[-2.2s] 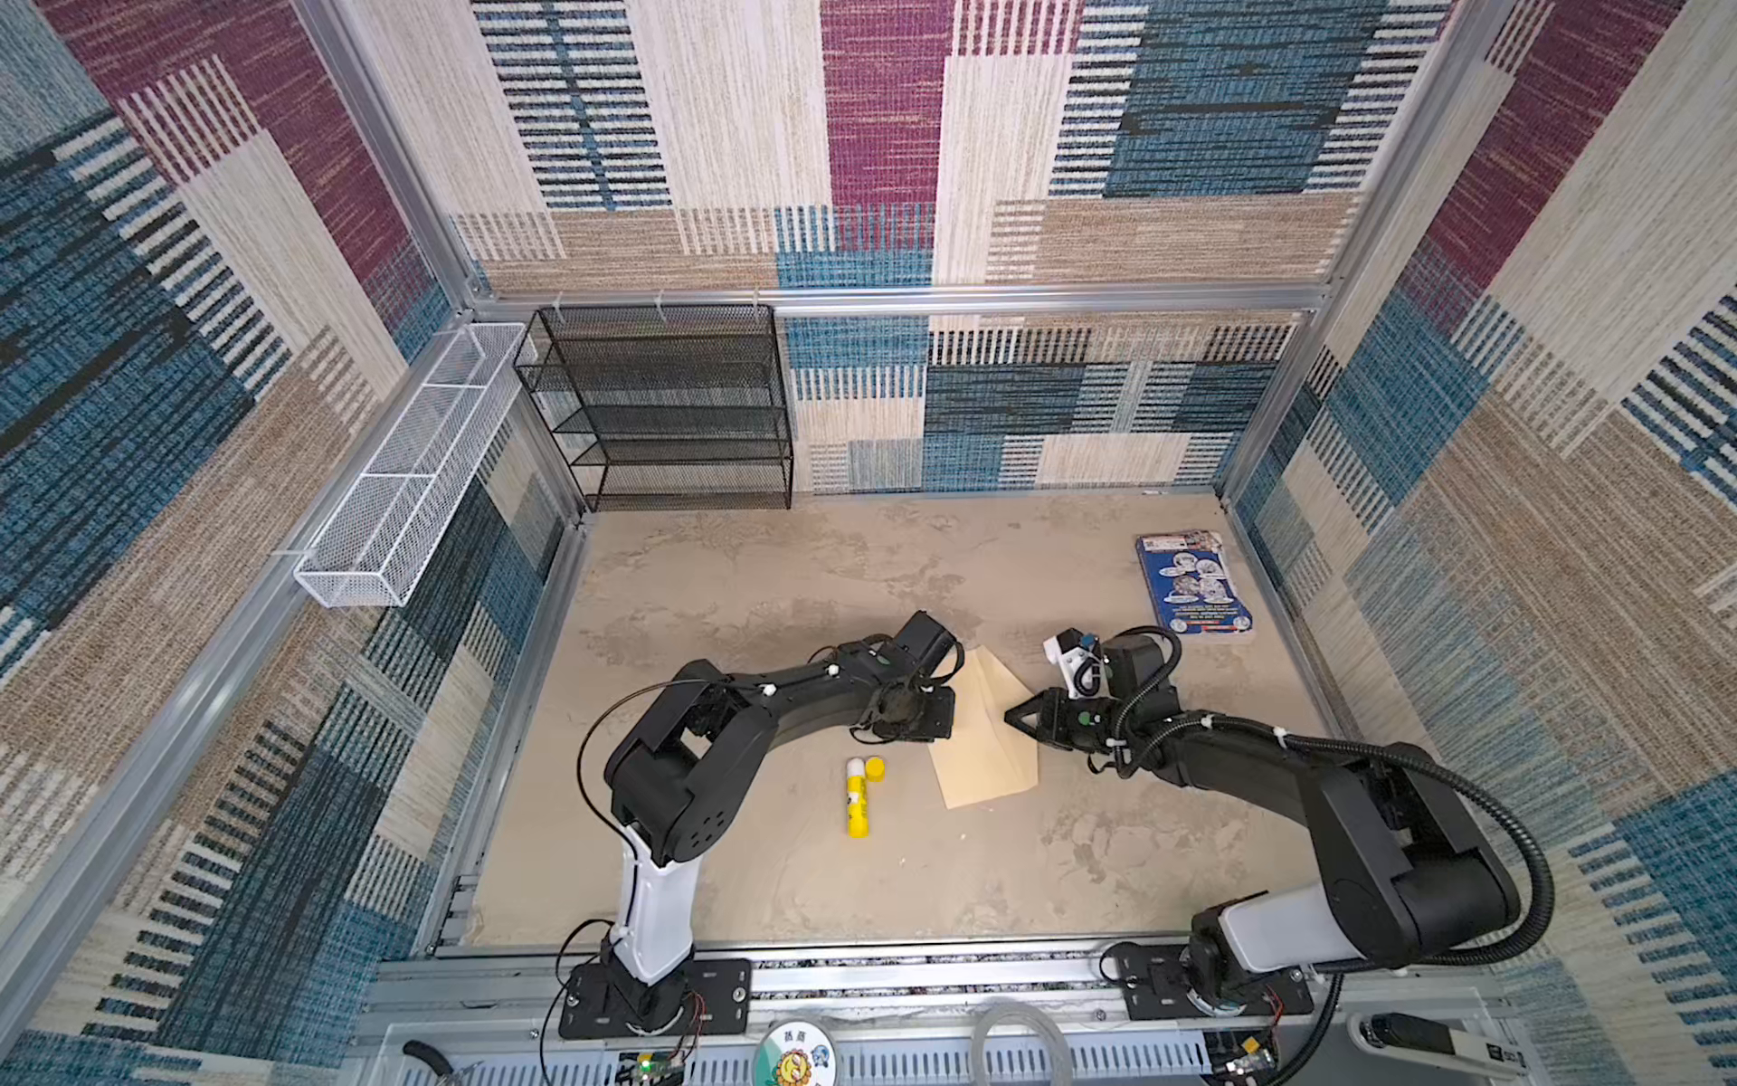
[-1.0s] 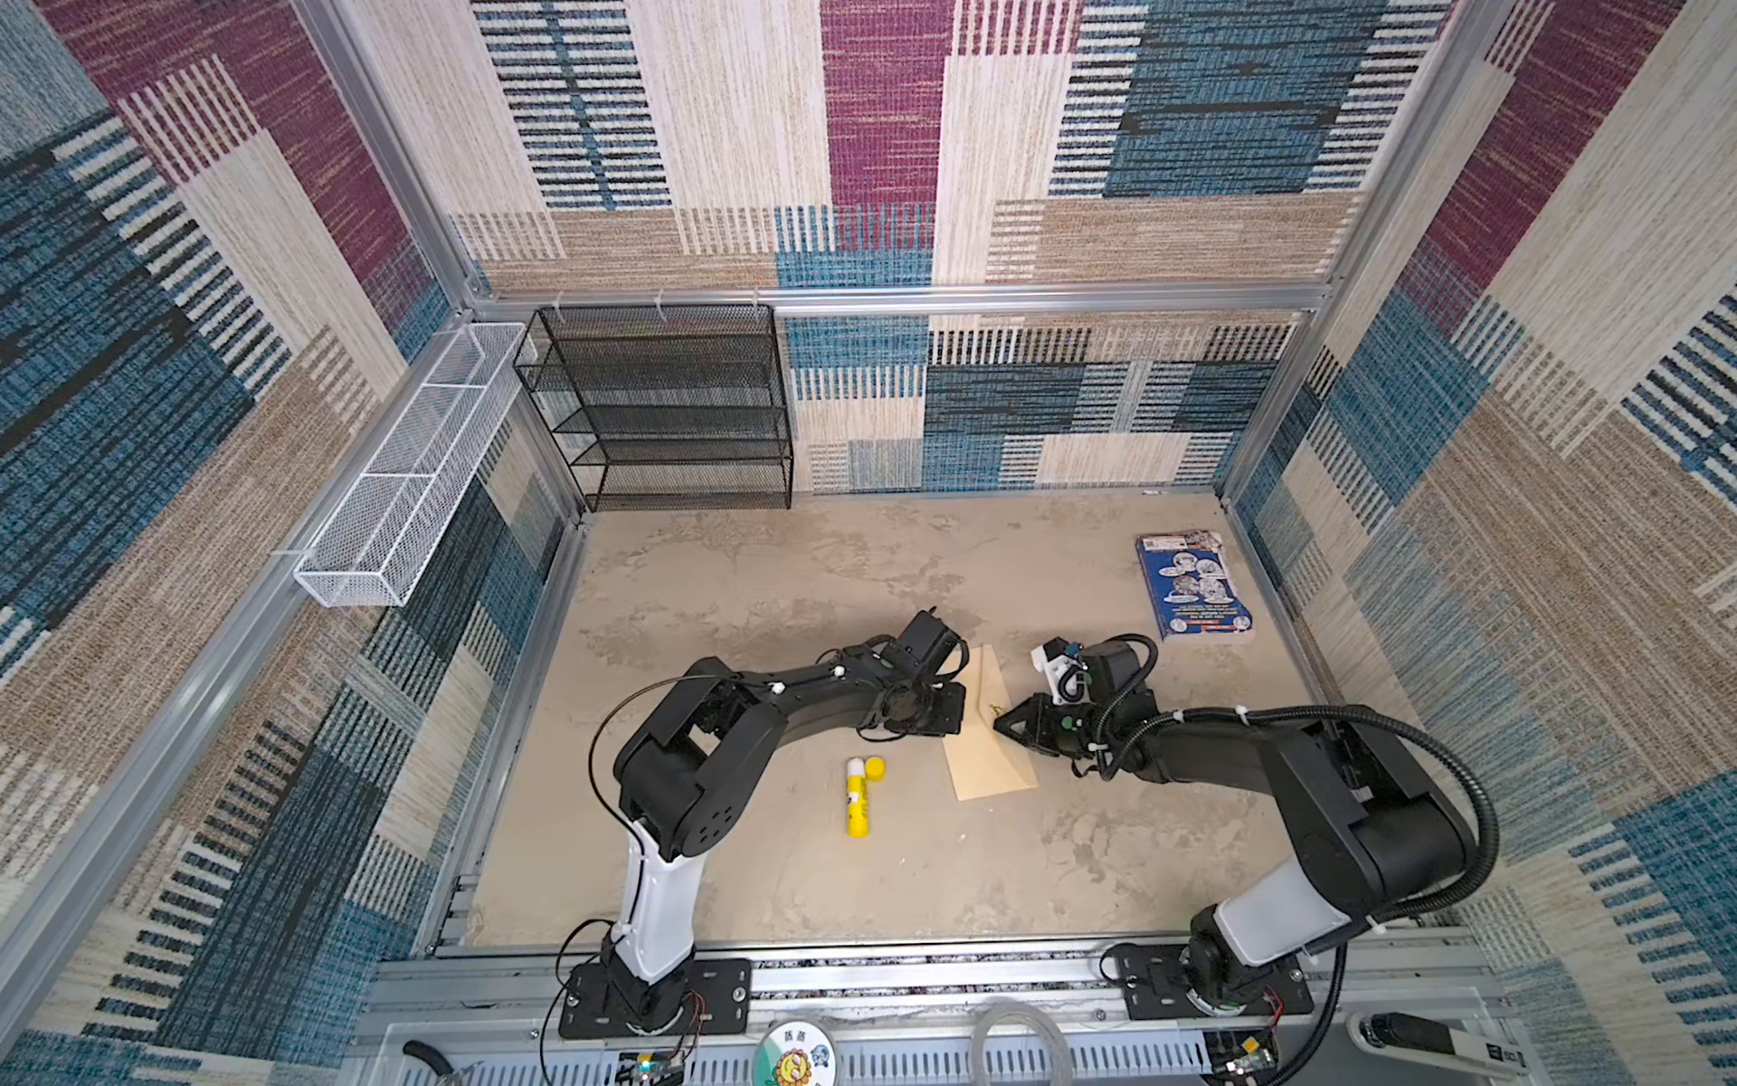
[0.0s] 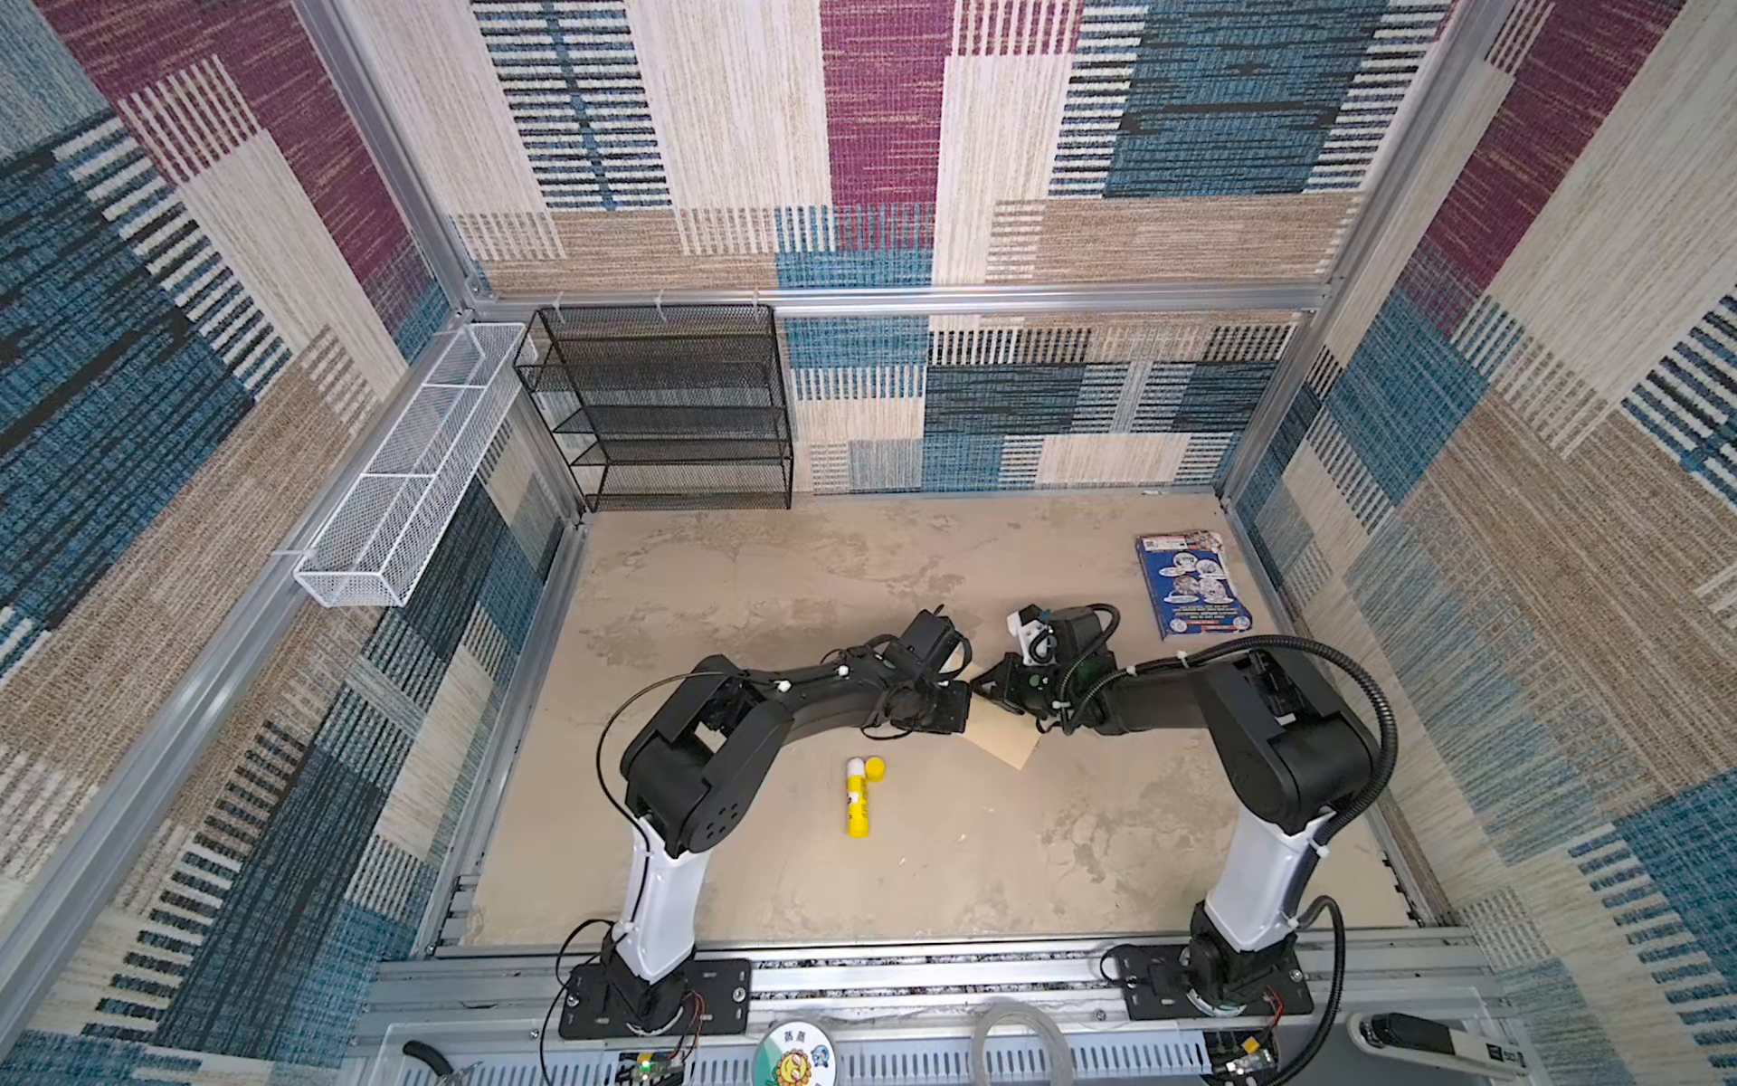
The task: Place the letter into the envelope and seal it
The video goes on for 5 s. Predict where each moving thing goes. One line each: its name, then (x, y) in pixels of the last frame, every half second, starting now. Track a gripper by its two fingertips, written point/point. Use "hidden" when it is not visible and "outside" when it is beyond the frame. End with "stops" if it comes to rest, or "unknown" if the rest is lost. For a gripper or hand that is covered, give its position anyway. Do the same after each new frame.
yellow glue stick: (858, 795) (858, 795) (858, 795) (858, 795) (858, 795) (858, 795) (858, 795) (855, 795) (857, 777) (878, 721) (886, 691)
robot's left gripper: (957, 726)/(958, 726) (949, 684)/(958, 683) (957, 674)/(959, 673) (943, 663)/(945, 662) (925, 577)/(953, 572) (812, 773)/(854, 777) (830, 813)/(869, 817) (840, 800)/(872, 802) (840, 803)/(857, 803) (871, 732)/(883, 726) (889, 691)/(896, 683)
robot's right gripper: (974, 684)/(975, 685) (973, 683)/(974, 683) (975, 686)/(976, 686) (1012, 700)/(1013, 700) (1027, 649)/(1044, 653) (955, 741)/(984, 731) (953, 741)/(983, 733) (954, 740)/(984, 732) (951, 745)/(979, 736) (928, 765)/(939, 751) (905, 746)/(908, 737)

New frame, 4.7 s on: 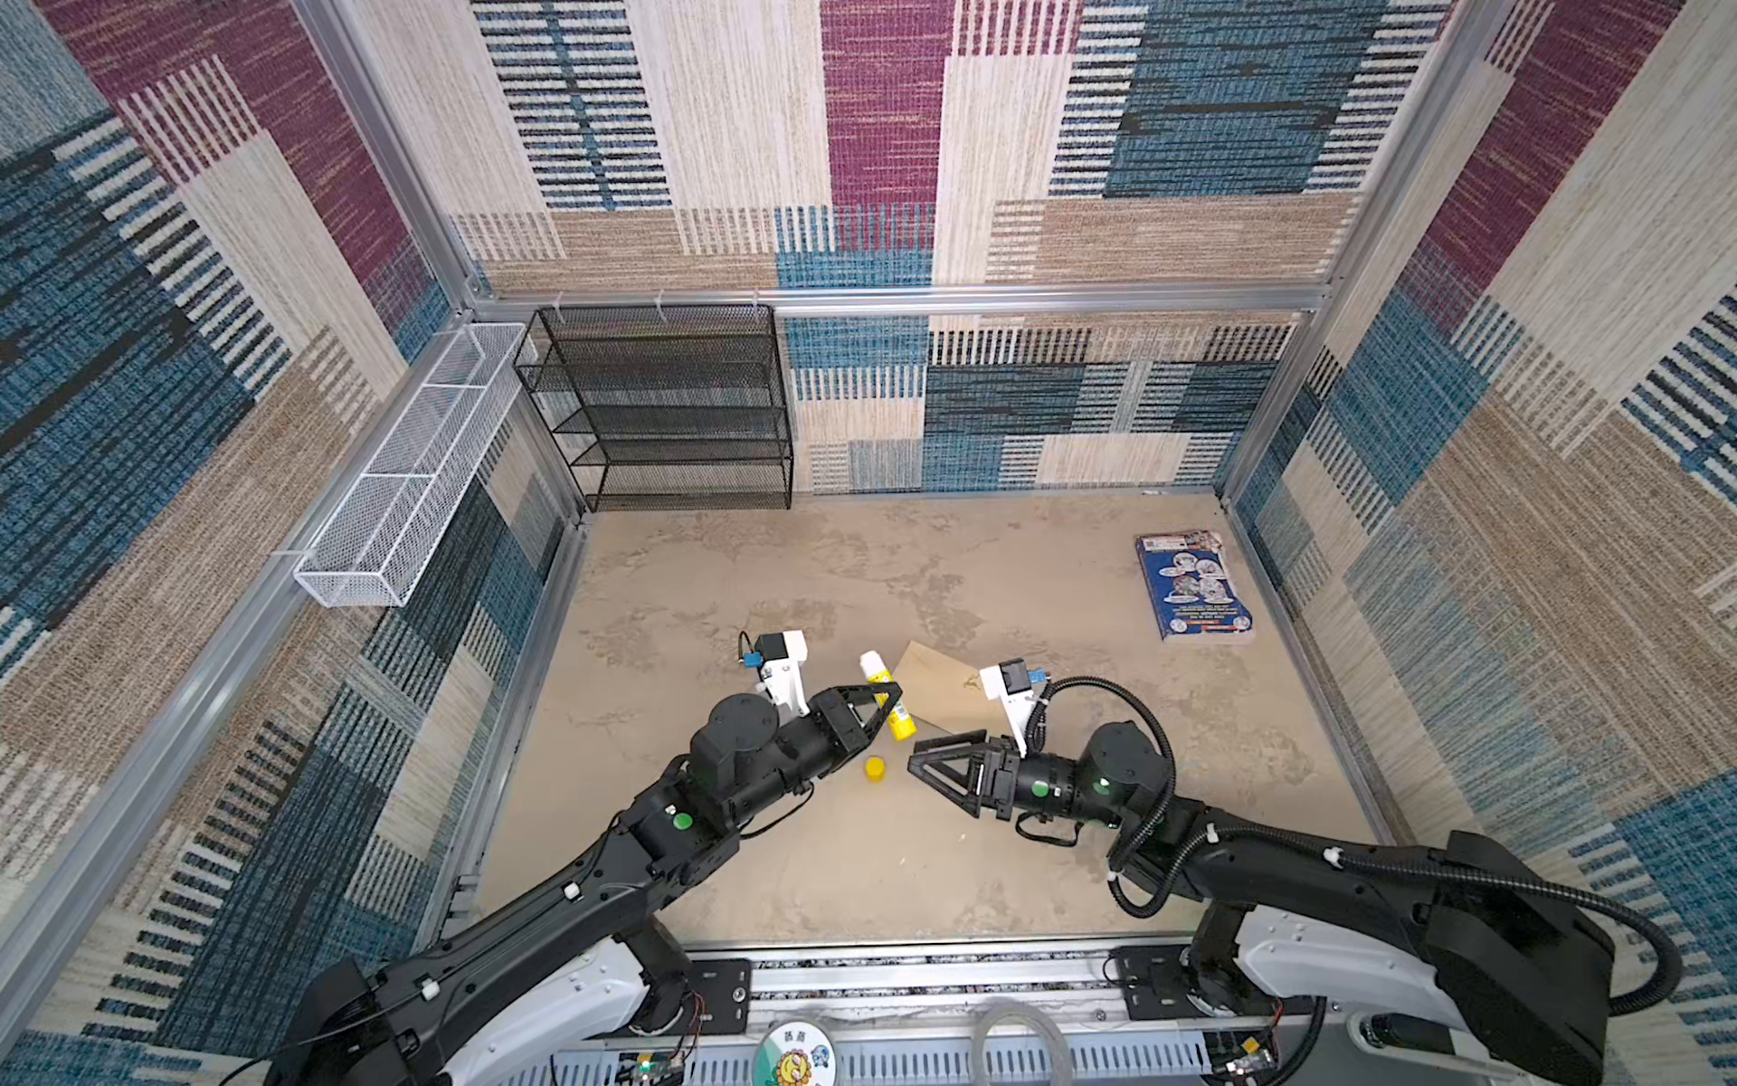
robot's right gripper: (911, 762)/(916, 749) (904, 731)/(908, 726) (894, 713)/(896, 714) (884, 709)/(888, 709) (867, 711)/(879, 707) (863, 718)/(879, 710) (876, 753)/(925, 720) (922, 724)/(932, 723) (901, 720)/(898, 725) stops

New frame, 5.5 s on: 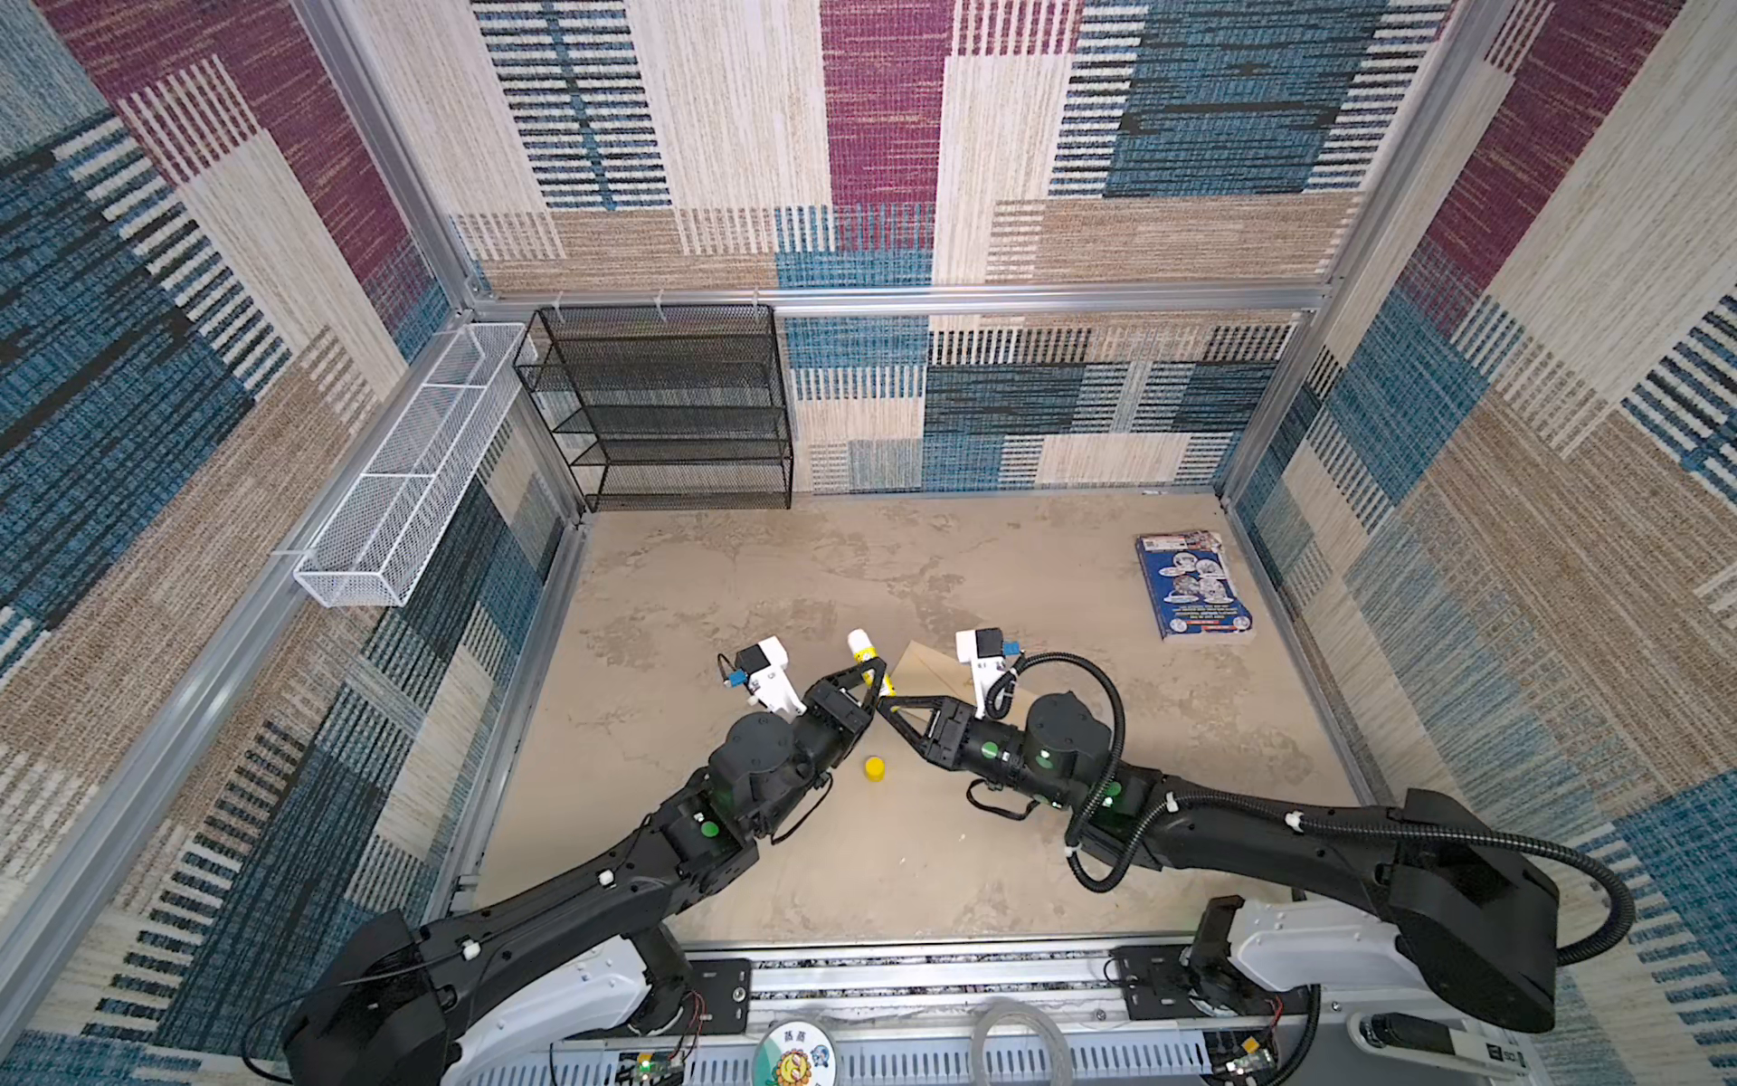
yellow glue stick: (874, 671) (863, 690) (853, 693) (845, 734) (841, 778) (827, 793) (814, 790) (818, 792) (842, 790) (909, 785) (926, 780)
yellow glue cap: (874, 768) (874, 768) (874, 768) (874, 768) (874, 768) (874, 768) hidden hidden hidden (981, 725) (980, 743)
robot's left gripper: (880, 675)/(885, 666) (864, 694)/(871, 683) (868, 704)/(877, 694) (830, 716)/(847, 716) (839, 786)/(857, 796) (822, 790)/(840, 801) (810, 789)/(828, 799) (806, 787)/(825, 797) (822, 785)/(839, 795) (912, 781)/(925, 796) (928, 773)/(941, 790)
robot's right gripper: (880, 703)/(887, 705) (860, 721)/(874, 719) (876, 746)/(927, 732) (937, 656)/(979, 661) (862, 727)/(898, 722) (856, 758)/(887, 747) (861, 771)/(889, 758) (873, 768)/(891, 760) (910, 738)/(925, 732) (964, 727)/(974, 723) (968, 746)/(976, 741)

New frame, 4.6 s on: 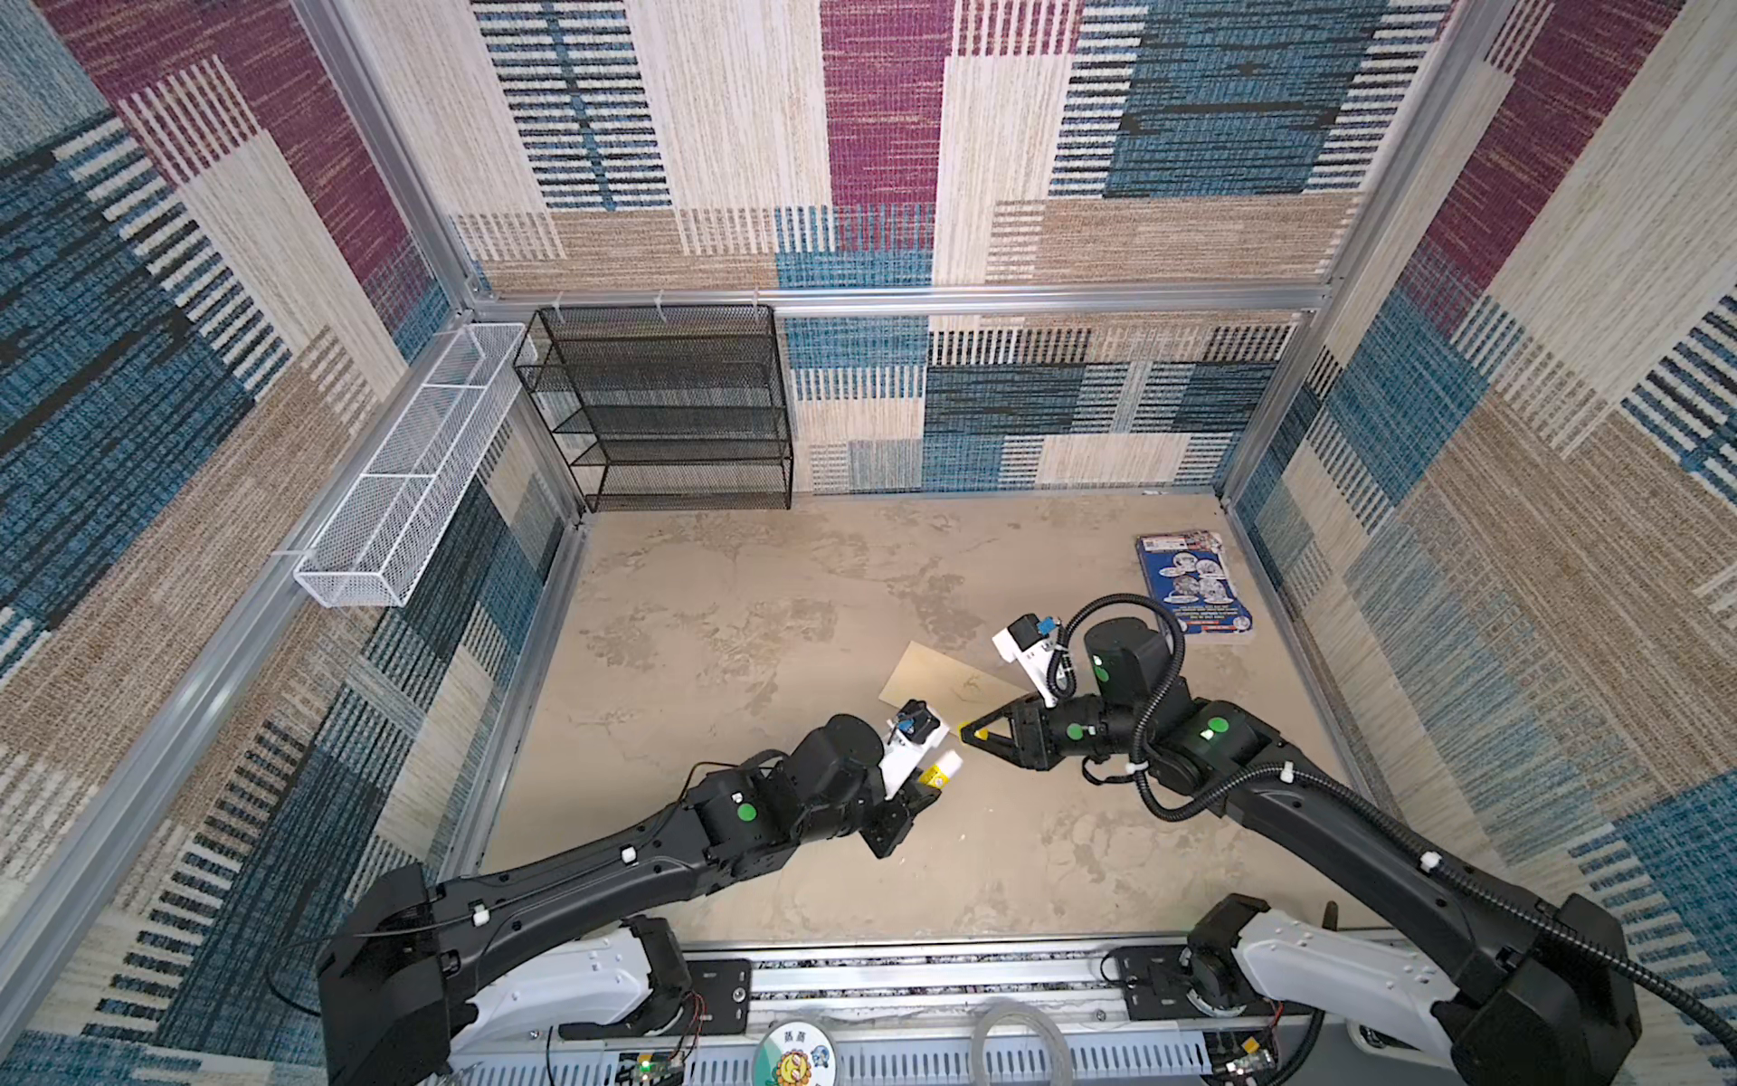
yellow glue cap: (980, 730) (980, 746) (980, 756) (978, 759) (977, 769) (977, 777) (974, 779) (969, 785) (967, 786) (968, 779) (961, 749)
robot's right gripper: (964, 734)/(973, 729) (968, 747)/(976, 742) (970, 757)/(978, 753) (967, 762)/(975, 758) (963, 767)/(970, 762) (968, 783)/(973, 777) (969, 786)/(973, 779) (964, 791)/(966, 785) (962, 797)/(965, 793) (957, 791)/(961, 788) (954, 772)/(969, 766)

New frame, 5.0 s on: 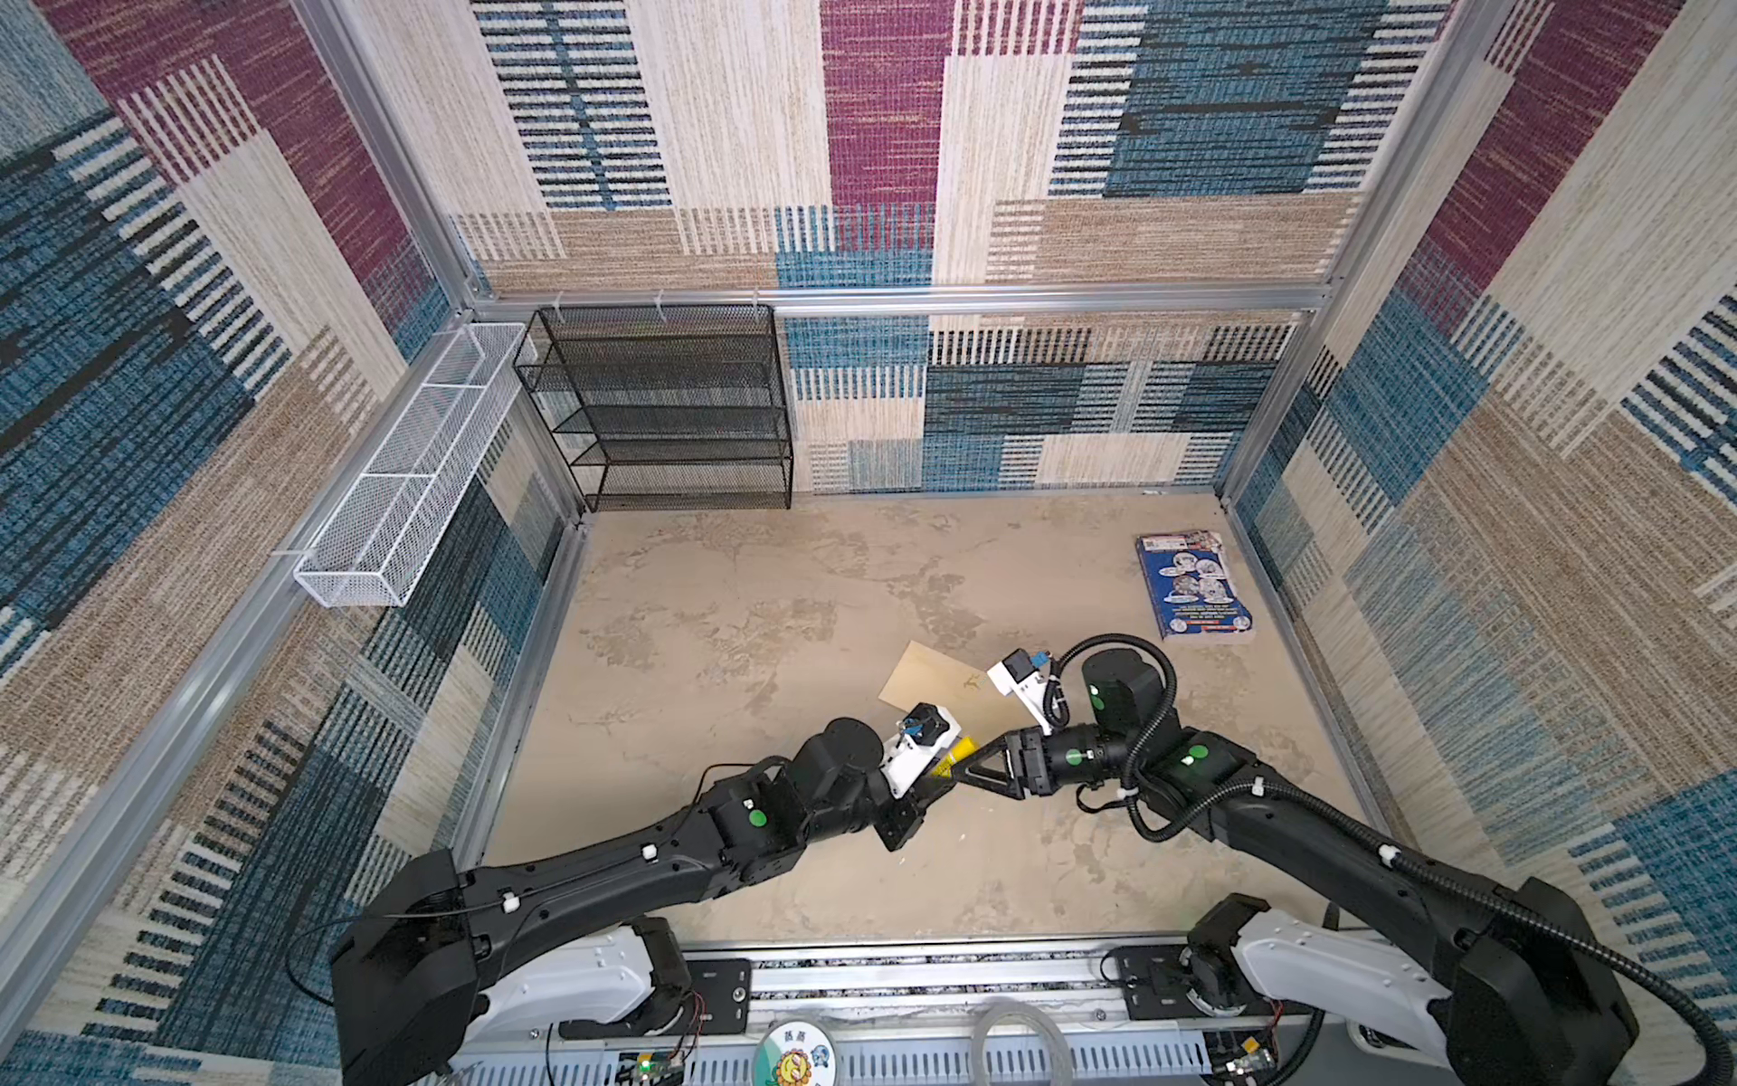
yellow glue stick: (936, 771) (871, 779) (852, 768) (867, 751) (879, 738) (885, 725) stops
yellow glue cap: (961, 749) (885, 760) hidden hidden hidden hidden hidden hidden (882, 690) stops
robot's left gripper: (941, 767)/(953, 784) (864, 791)/(882, 797) (848, 768)/(865, 765) (865, 749)/(882, 745) (873, 740)/(889, 736) (878, 728)/(894, 725) (876, 727)/(892, 724) (875, 725)/(898, 719) (860, 736)/(891, 726) (863, 699)/(902, 687) (681, 658)/(756, 647)
robot's right gripper: (954, 772)/(969, 766) (993, 705)/(1031, 710) (997, 672)/(1040, 680) (995, 672)/(1030, 682) (996, 712)/(1027, 725) (977, 738)/(1009, 753) (971, 731)/(1004, 746) (972, 743)/(1002, 757) (971, 747)/(1001, 763) (983, 684)/(1022, 695) (1126, 645)/(1200, 659)

